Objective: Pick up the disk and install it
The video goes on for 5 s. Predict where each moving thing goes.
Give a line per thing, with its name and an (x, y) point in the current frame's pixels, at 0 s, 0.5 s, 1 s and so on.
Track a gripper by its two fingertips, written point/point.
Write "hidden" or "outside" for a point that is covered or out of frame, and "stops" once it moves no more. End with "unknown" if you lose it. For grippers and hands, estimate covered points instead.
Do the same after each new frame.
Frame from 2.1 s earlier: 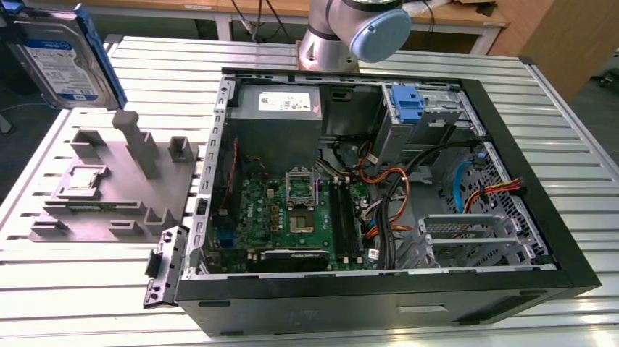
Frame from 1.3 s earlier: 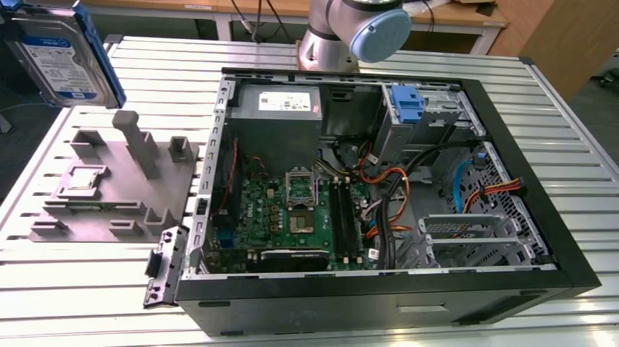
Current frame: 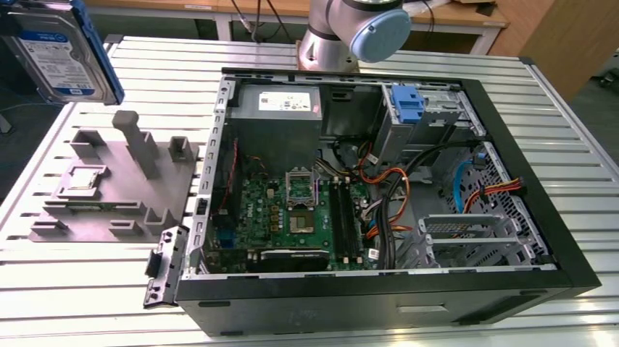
hard disk in blue caddy: (64, 52) (63, 50) (61, 48) (60, 46) (59, 44) (58, 42) (58, 41) (57, 40) stops
gripper: (13, 32)/(25, 21) (11, 29)/(23, 18) (10, 27)/(22, 16) (8, 24)/(20, 13) (6, 22)/(19, 11) (5, 20)/(18, 9) (4, 18)/(17, 8) (3, 17)/(16, 6) (2, 16)/(15, 5) stops

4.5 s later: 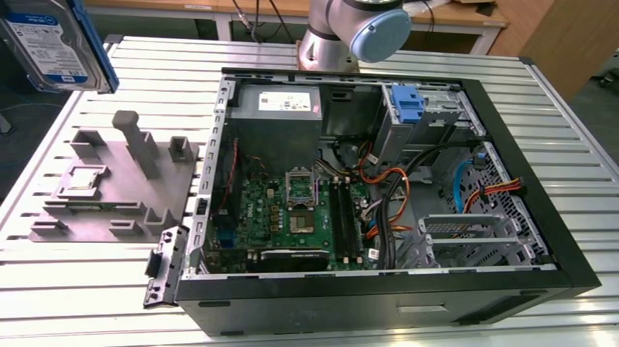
hard disk in blue caddy: (55, 38) (55, 36) (54, 35) (52, 33) (52, 31) (51, 28) (49, 24) (45, 17) (42, 10) stops
gripper: (1, 14)/(14, 4) (0, 12)/(13, 2) outside outside outside outside outside outside outside stops

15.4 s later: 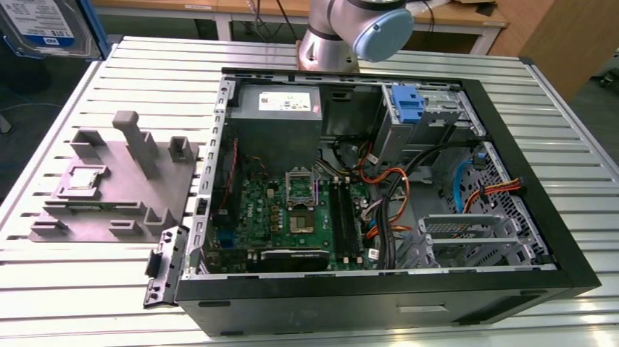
hard disk in blue caddy: (43, 0) (43, 1) (43, 1) (43, 1) (46, 1) (51, 1) (55, 1) (58, 1) (60, 1) stops

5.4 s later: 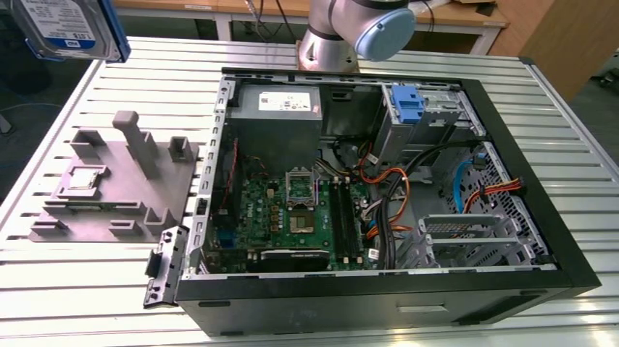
hard disk in blue caddy: (65, 2) (66, 2) (67, 2) (68, 2) (68, 2) (70, 2) (72, 2) (75, 2) stops

